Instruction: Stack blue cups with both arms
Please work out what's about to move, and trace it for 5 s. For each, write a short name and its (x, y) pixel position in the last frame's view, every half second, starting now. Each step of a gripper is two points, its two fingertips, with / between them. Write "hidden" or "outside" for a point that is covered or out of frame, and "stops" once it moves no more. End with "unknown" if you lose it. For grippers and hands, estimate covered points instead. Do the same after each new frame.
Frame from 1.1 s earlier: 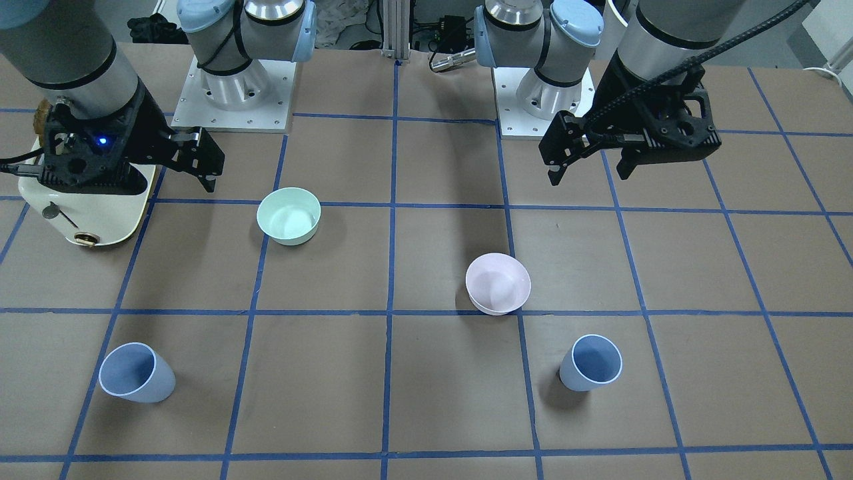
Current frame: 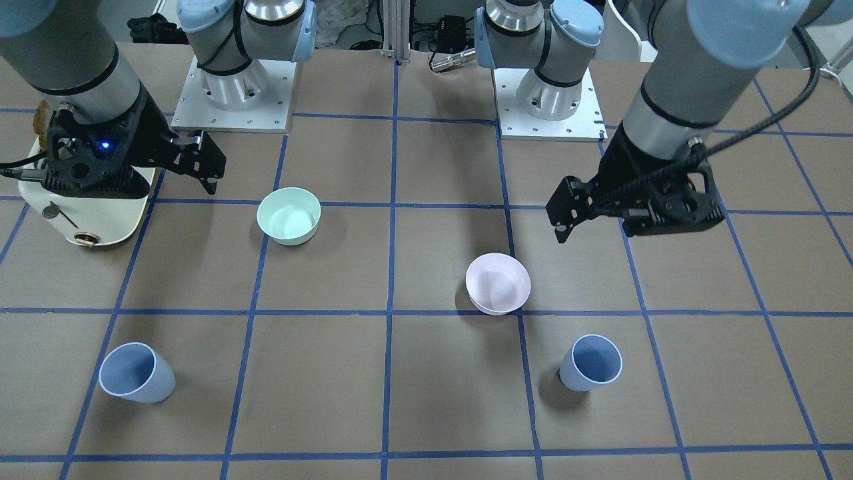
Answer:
blue cup: (137, 372) (137, 372) (137, 372) (137, 372) (137, 372) (137, 372) (136, 365) (133, 354) (143, 337) (191, 310) (276, 300)
blue cup: (590, 363) (590, 363) (590, 363) (585, 362) (547, 360) (508, 357) (468, 354) (428, 351) (399, 348) stops
robot's left gripper: (622, 236)/(560, 241) (605, 314)/(549, 317) (595, 349)/(544, 351) (588, 361)/(544, 362) (566, 363)/(563, 363) (518, 359)/(515, 359) (430, 331)/(428, 331) (387, 332)/(384, 332) (381, 340)/(373, 340) (417, 336)/(368, 339) (483, 271)/(423, 272)
robot's right gripper: (212, 190)/(144, 188) (197, 220)/(126, 218) (142, 314)/(72, 313) (105, 352)/(39, 352) (115, 369)/(53, 369) (126, 367)/(69, 368) (129, 357)/(94, 357) (116, 347)/(111, 347) (112, 334)/(107, 333) (168, 304)/(163, 303) (265, 288)/(260, 287)

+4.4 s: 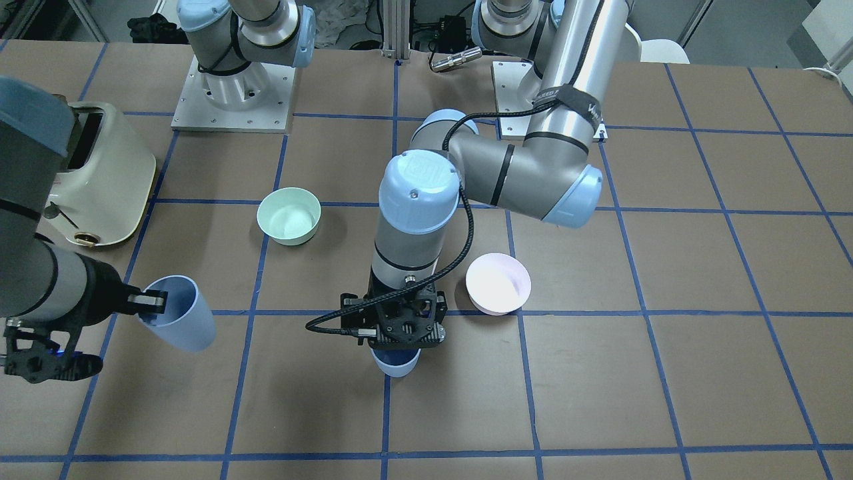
blue cup: (179, 312) (264, 301) (336, 297) (375, 311) (394, 325) (397, 338) stops
robot's left gripper: (408, 338)/(366, 340) (474, 284)/(413, 286) (547, 205)/(484, 199) (576, 178)/(514, 172) (581, 180)/(519, 176) (591, 178)/(529, 178) stops
robot's right gripper: (157, 307)/(152, 307) (252, 290)/(247, 289) (318, 283)/(313, 281) (361, 299)/(357, 297) (373, 309)/(369, 307) (380, 313)/(374, 310) (395, 333)/(348, 312) (325, 331)/(262, 317) (244, 266)/(176, 261) (229, 201)/(163, 196) (231, 186)/(165, 182)

